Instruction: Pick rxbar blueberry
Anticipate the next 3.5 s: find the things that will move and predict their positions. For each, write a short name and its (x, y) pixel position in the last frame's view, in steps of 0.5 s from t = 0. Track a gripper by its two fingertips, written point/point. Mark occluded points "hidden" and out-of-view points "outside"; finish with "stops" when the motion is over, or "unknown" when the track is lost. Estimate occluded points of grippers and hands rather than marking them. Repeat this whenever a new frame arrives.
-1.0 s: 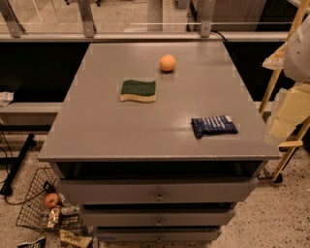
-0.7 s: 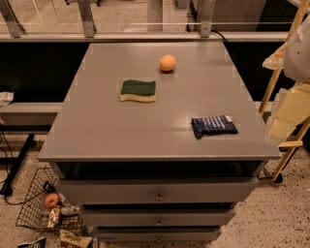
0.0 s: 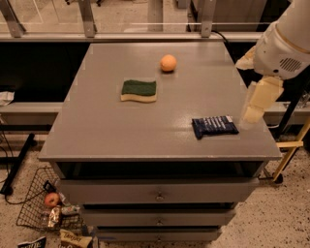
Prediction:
dark blue rxbar blueberry bar: (214, 126) (214, 126) (214, 126) (214, 126) (215, 125) (217, 123) (219, 121) (214, 104)
robot gripper: (245, 127)/(237, 66) (229, 128)/(221, 75) (218, 136)/(210, 87) (213, 140)/(206, 97) (211, 137)/(206, 104) (211, 132)/(208, 109) (212, 126)/(210, 114) (214, 99)/(213, 92)

